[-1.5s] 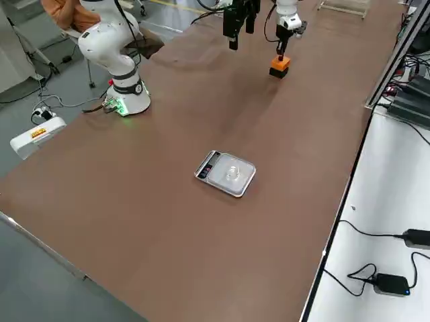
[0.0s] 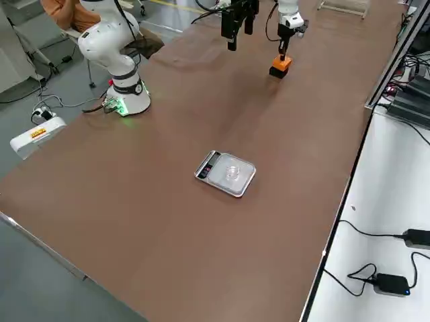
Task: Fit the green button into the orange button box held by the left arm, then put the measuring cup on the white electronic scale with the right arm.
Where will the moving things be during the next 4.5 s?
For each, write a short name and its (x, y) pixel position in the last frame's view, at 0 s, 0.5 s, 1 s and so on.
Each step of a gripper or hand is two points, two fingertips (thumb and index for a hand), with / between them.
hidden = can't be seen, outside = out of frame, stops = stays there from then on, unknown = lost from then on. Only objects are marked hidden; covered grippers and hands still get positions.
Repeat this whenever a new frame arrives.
right gripper: (282, 60)/(284, 57) (282, 60)/(284, 57) (282, 59)/(284, 56) (282, 59)/(284, 56) (288, 53)/(289, 49) (293, 47)/(295, 43) (296, 44)/(298, 40) outside outside outside
person's hand: outside outside outside outside outside outside (161, 16)/(164, 19) (178, 11)/(181, 14) (176, 14)/(178, 17) (174, 16)/(176, 19)

